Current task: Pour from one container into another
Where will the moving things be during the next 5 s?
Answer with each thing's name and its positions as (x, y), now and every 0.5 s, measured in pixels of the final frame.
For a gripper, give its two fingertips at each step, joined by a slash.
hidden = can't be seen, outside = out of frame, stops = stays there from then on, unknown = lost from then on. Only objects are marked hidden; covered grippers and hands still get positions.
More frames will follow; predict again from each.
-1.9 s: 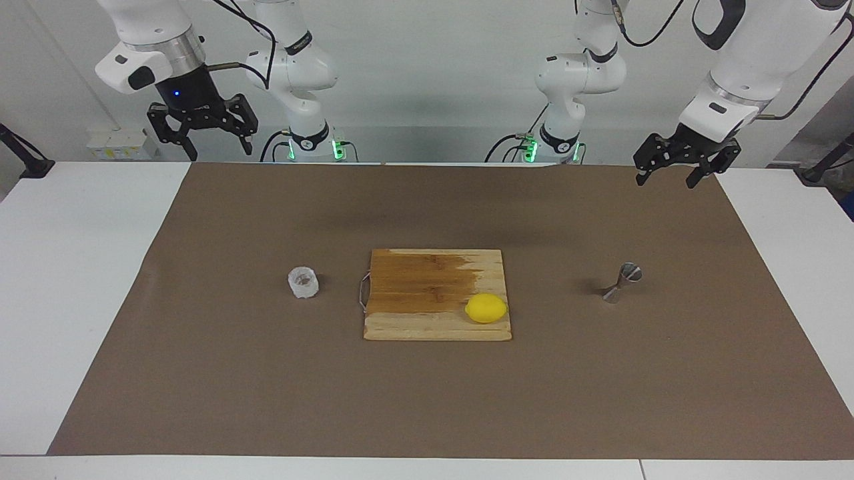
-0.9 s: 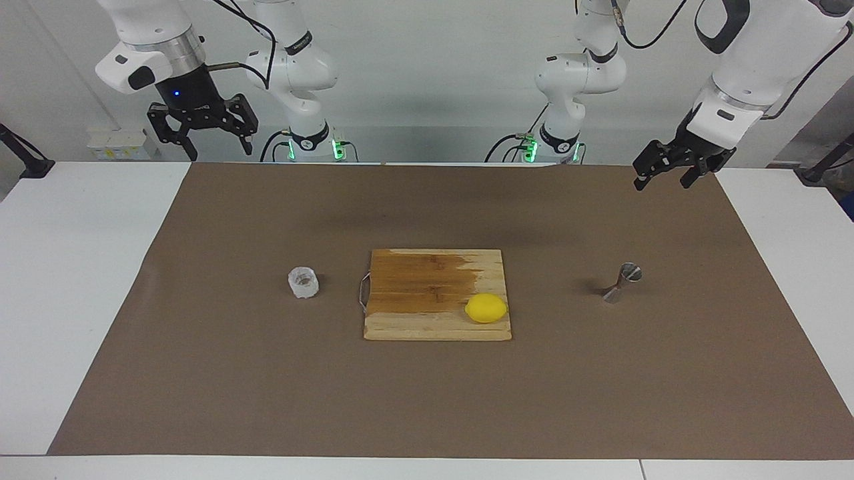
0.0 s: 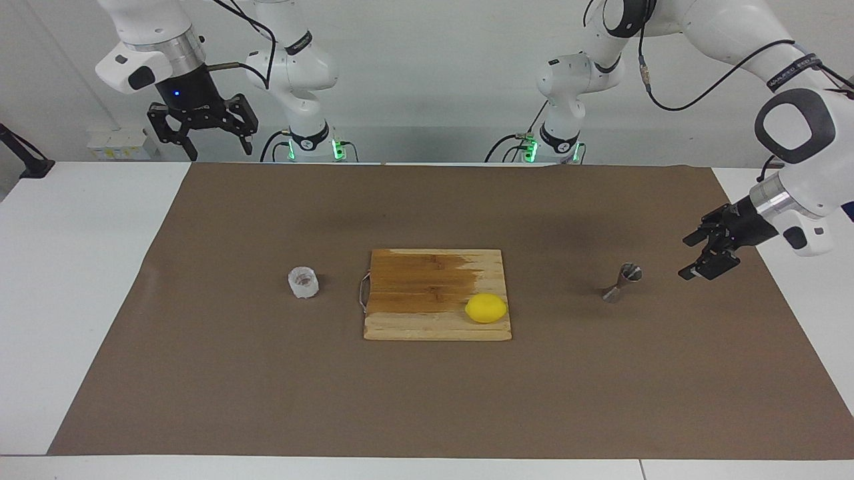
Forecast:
metal jigger: (622, 281) (622, 281) (622, 281) (622, 281) (622, 281) (622, 281) (614, 277) (558, 269) (497, 262) (452, 263) (431, 265)
robot's left gripper: (685, 274)/(688, 244) (700, 313)/(682, 277) (668, 321)/(646, 288) (644, 301)/(622, 270) (635, 294)/(611, 267) (625, 293)/(612, 279) (617, 285)/(610, 278) (553, 278)/(549, 271) (495, 274)/(491, 266) (449, 274)/(445, 266) (427, 274)/(423, 267)

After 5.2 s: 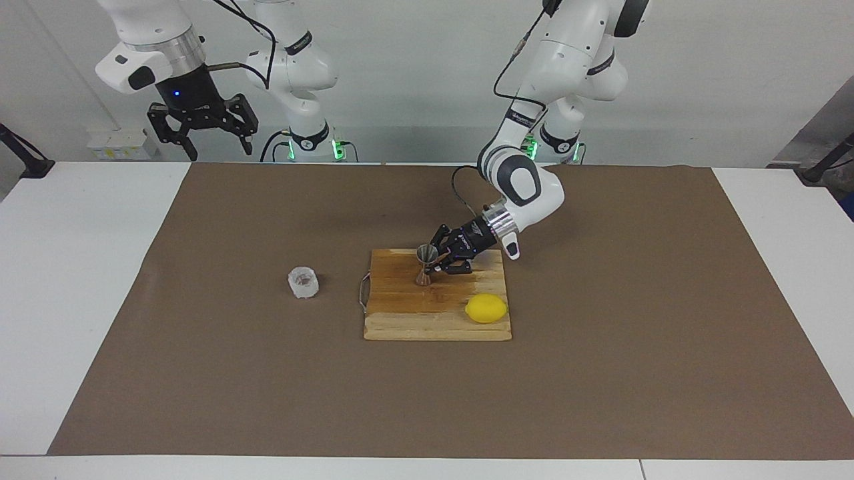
small clear glass cup: (303, 281) (303, 281) (303, 281) (303, 281) (303, 281) (303, 281) (303, 281) (304, 281) (314, 277) (343, 266) (376, 255)
robot's left gripper: (426, 275)/(421, 266) (447, 288)/(431, 260) (467, 286)/(460, 261) (499, 275)/(510, 260) (552, 268)/(586, 267) (597, 236)/(639, 237) (629, 197)/(677, 198) (630, 189)/(678, 191) stops
robot's right gripper: (197, 156)/(248, 151) (185, 153)/(235, 149) (205, 158)/(253, 143) (213, 186)/(250, 157) (236, 230)/(256, 196) (273, 281)/(282, 246) (302, 291)/(305, 258) (309, 295)/(310, 267) (318, 293)/(319, 276) (363, 277)/(365, 259) (405, 262)/(408, 244)

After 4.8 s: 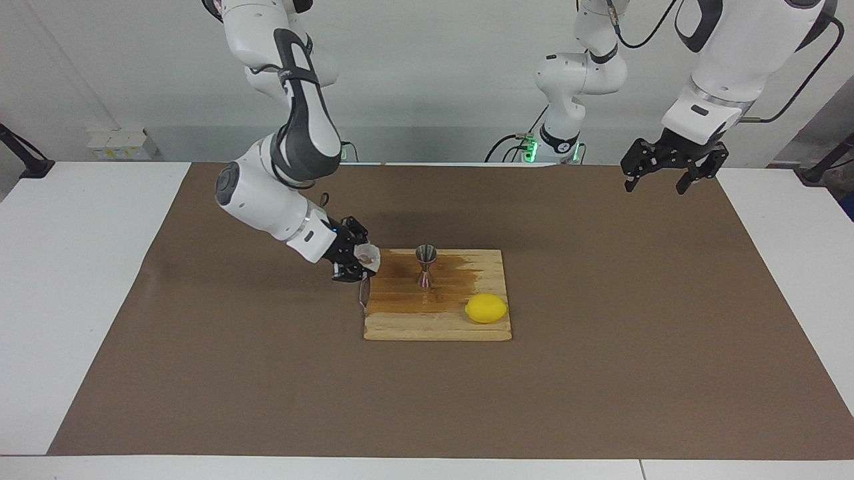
small clear glass cup: (366, 259) (397, 247) (404, 245) (407, 245) (407, 245) (408, 245) (408, 243) (354, 257) (311, 267) (301, 278) (300, 281)
robot's right gripper: (394, 266)/(396, 248) (407, 261)/(409, 244) (409, 260)/(408, 245) (412, 259)/(408, 244) (411, 259)/(407, 245) (411, 261)/(408, 246) (405, 260)/(403, 244) (359, 275)/(360, 258) (316, 283)/(320, 267) (308, 291)/(313, 275) (305, 292)/(315, 262)

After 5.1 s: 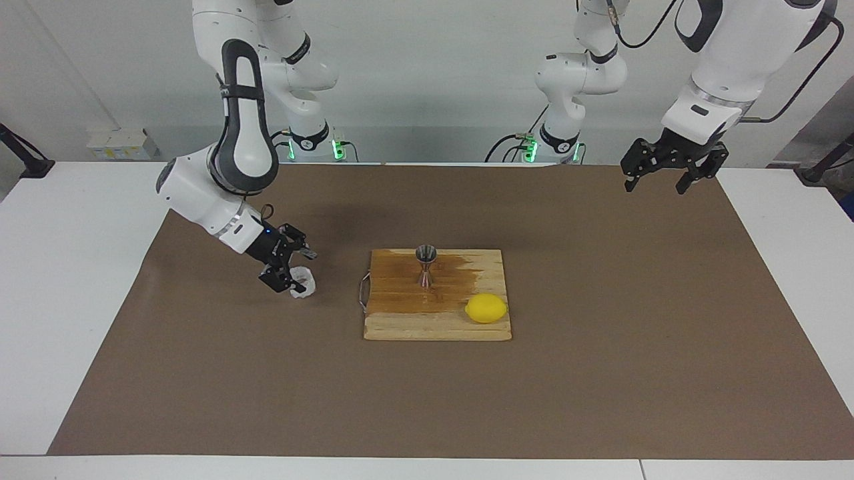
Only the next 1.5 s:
robot's right gripper: (305, 290)/(314, 259) (296, 274)/(314, 242) (274, 260)/(307, 239) (247, 220)/(288, 216)

